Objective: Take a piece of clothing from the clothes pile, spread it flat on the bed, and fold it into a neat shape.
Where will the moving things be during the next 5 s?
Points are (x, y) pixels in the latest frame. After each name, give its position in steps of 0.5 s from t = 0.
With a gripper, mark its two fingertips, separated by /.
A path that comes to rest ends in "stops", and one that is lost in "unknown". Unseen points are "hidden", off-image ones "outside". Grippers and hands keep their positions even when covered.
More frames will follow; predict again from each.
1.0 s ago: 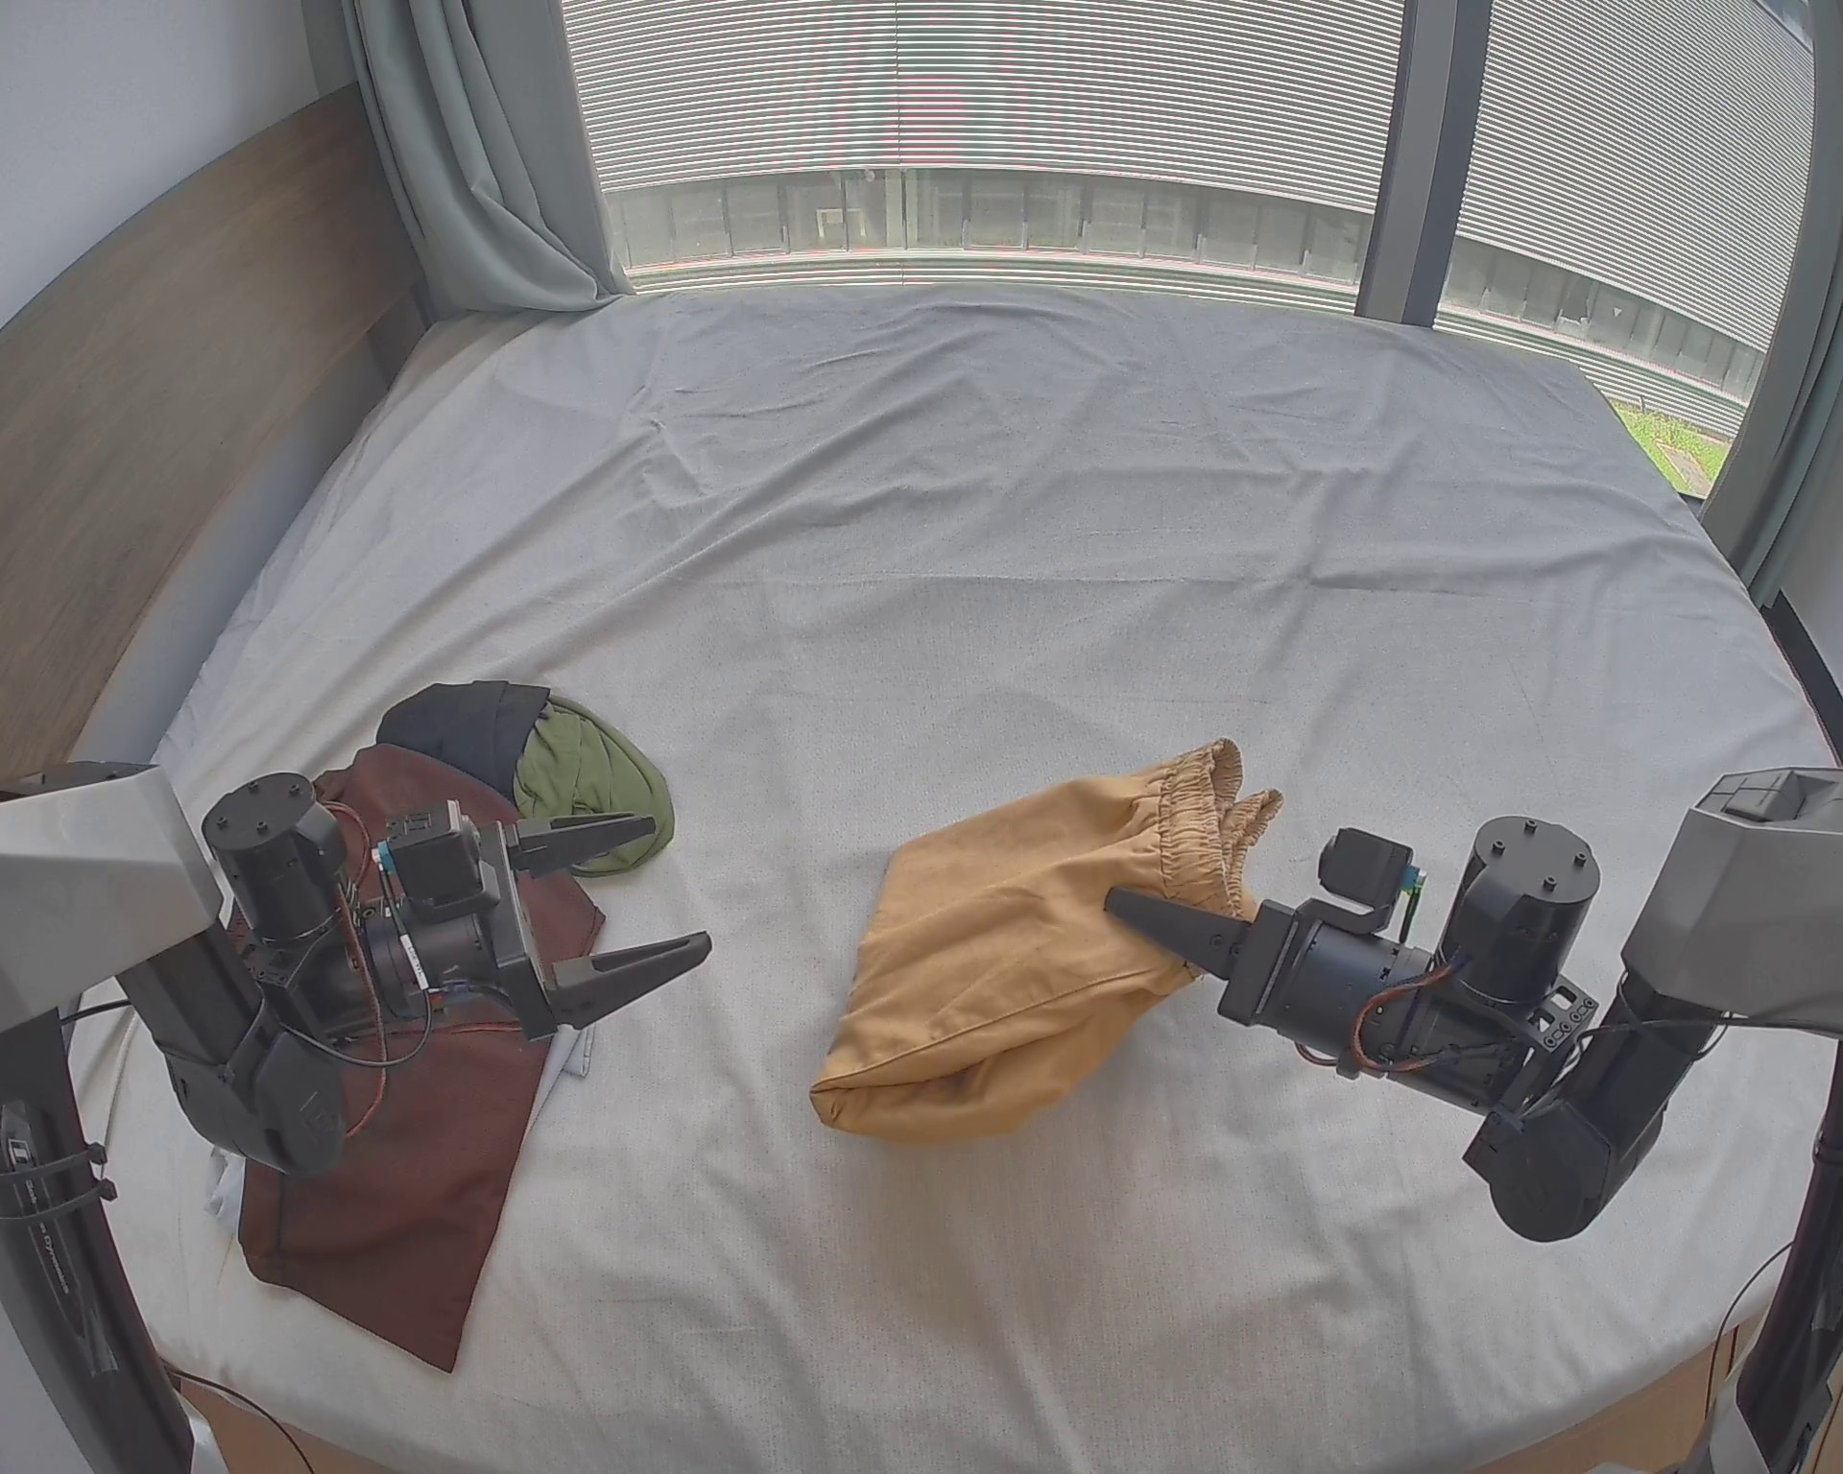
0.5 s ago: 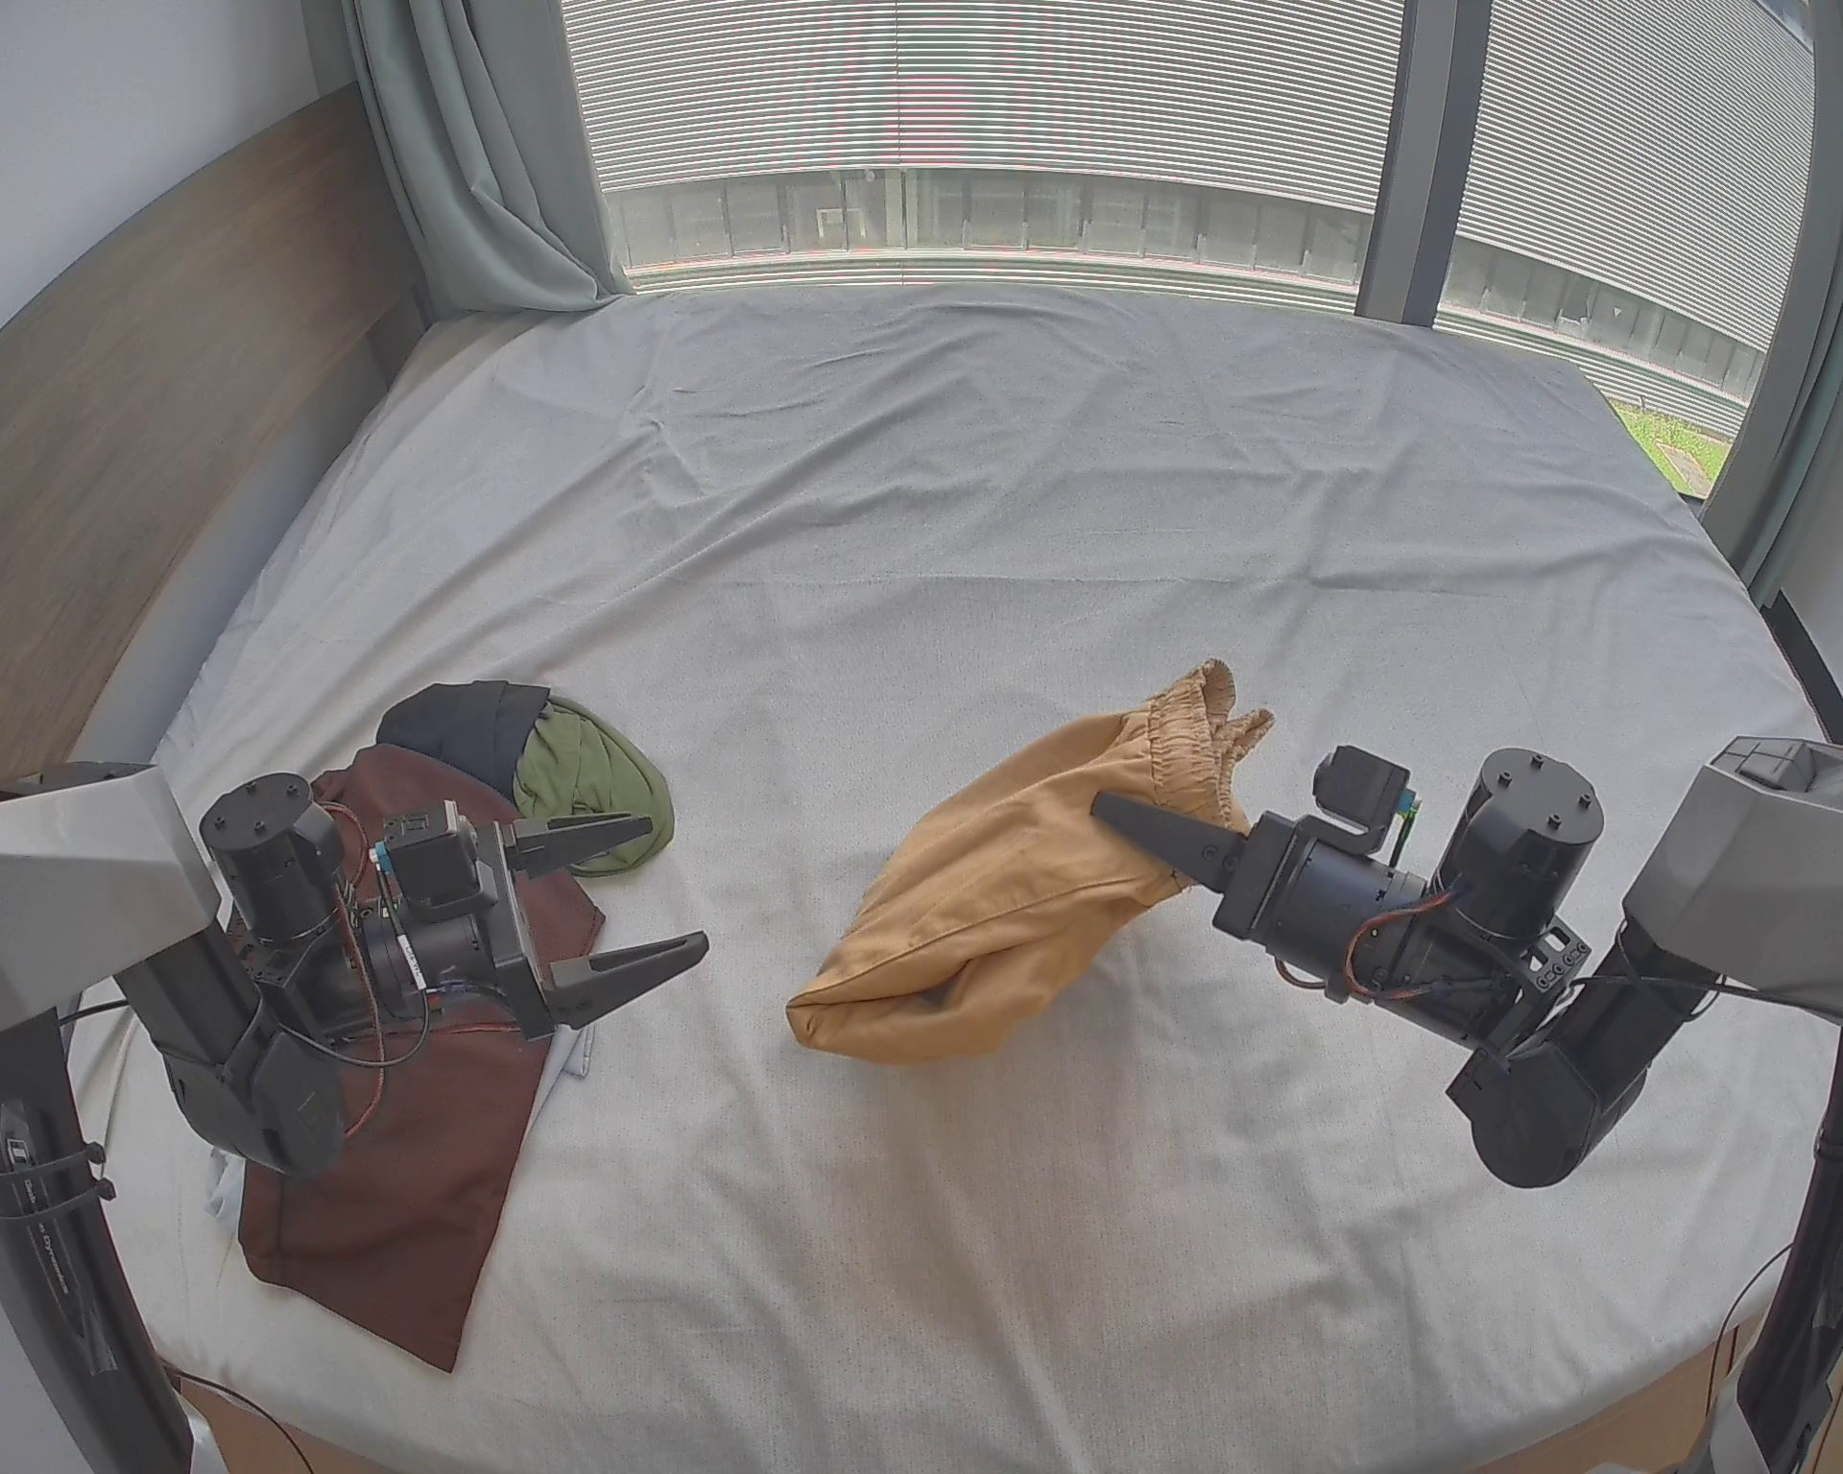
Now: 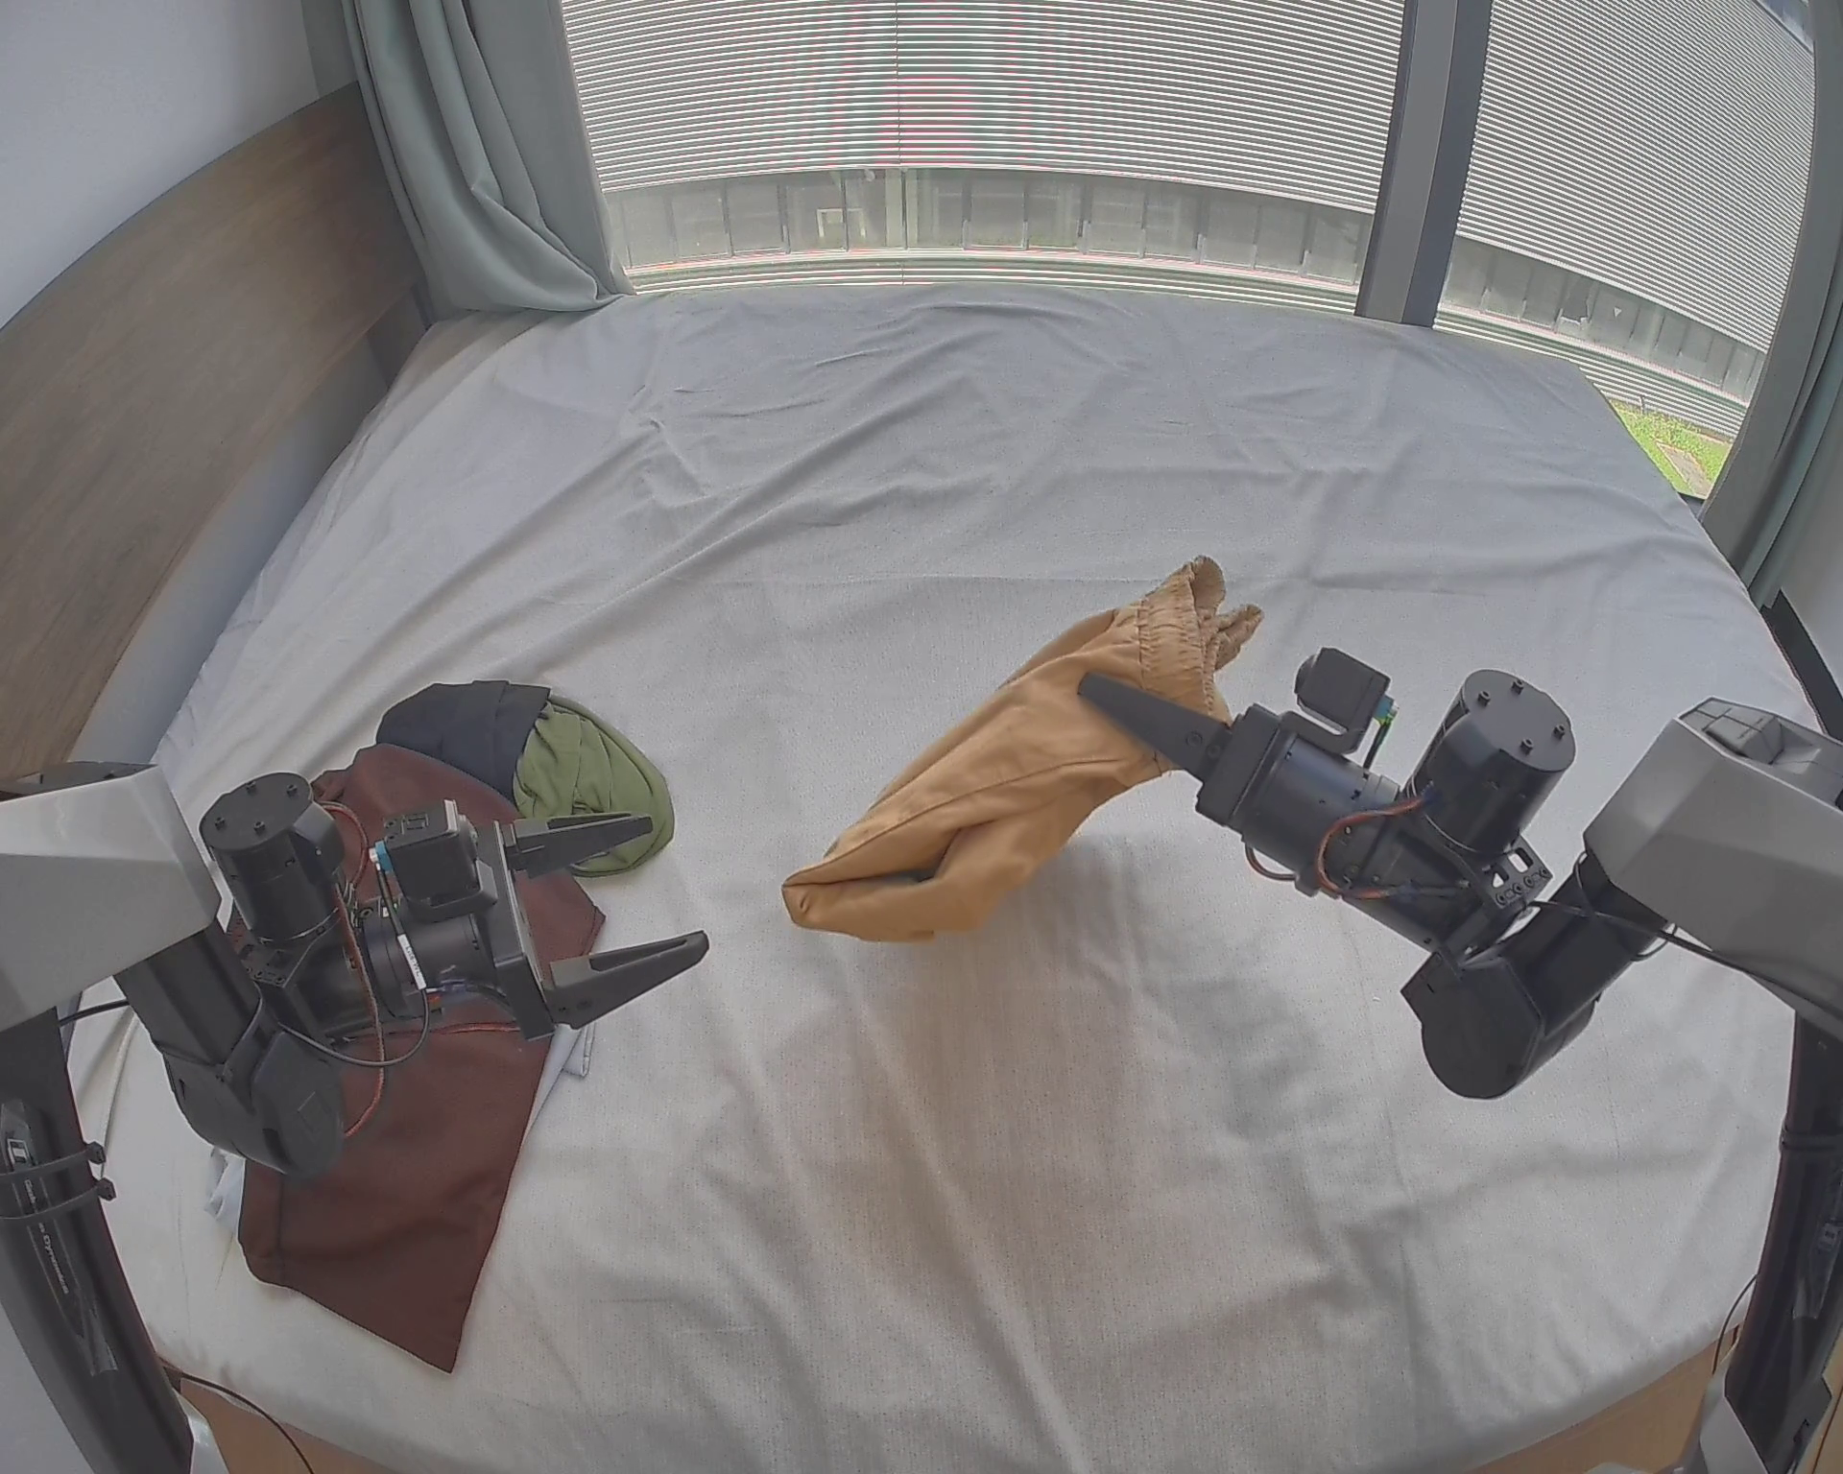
tan shorts: (1019, 769) (1000, 762) (991, 720) (996, 657) (996, 718) (1002, 759) (1017, 772) stops
robot's right gripper: (1088, 676)/(1097, 683) (1044, 649)/(1053, 656) (1049, 667)/(1057, 674) (1055, 535)/(1063, 544) (1060, 680)/(1069, 688) (1095, 793)/(1105, 801) (1087, 788)/(1129, 822) (1080, 896)/(1137, 939) (1064, 771)/(1114, 815) (1058, 780)/(1106, 817) (1060, 795)/(1109, 830)

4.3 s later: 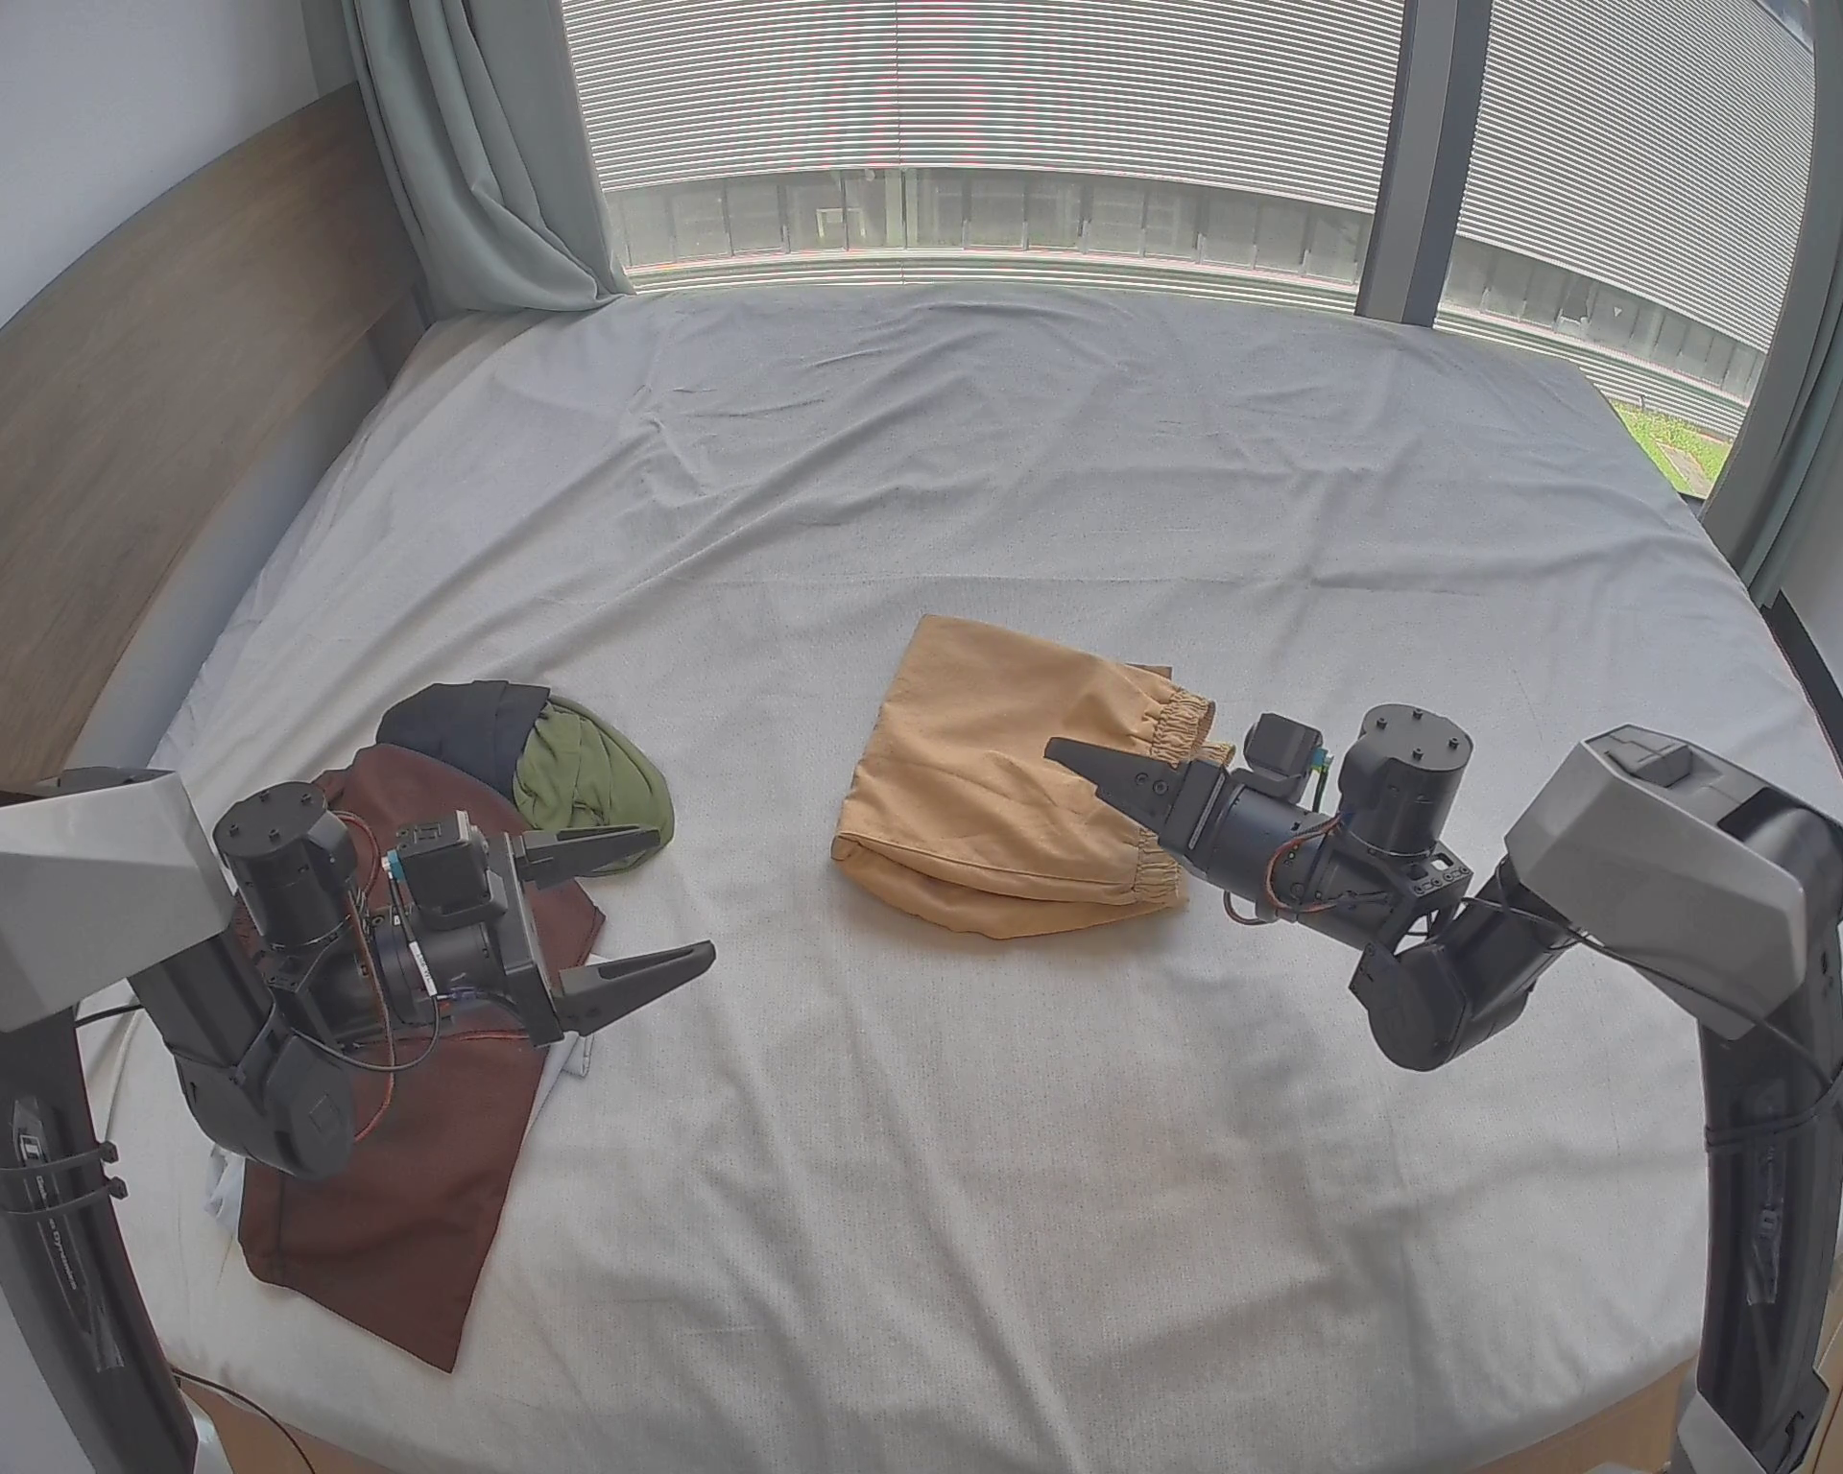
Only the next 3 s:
robot's left gripper: (657, 841)/(709, 953) (656, 843)/(707, 954) (669, 828)/(720, 946) (716, 897)/(754, 1077) (683, 1089)/(698, 1446) (494, 1136)/(535, 1447) (261, 1249)/(355, 1454)
robot's right gripper: (1055, 744)/(1103, 784) (1056, 810)/(1105, 845) (1090, 694)/(1138, 733) (1277, 789)/(1356, 763) (1610, 899)/(1667, 827) (1730, 1173)/(1788, 1060) (1744, 1213)/(1831, 1146)

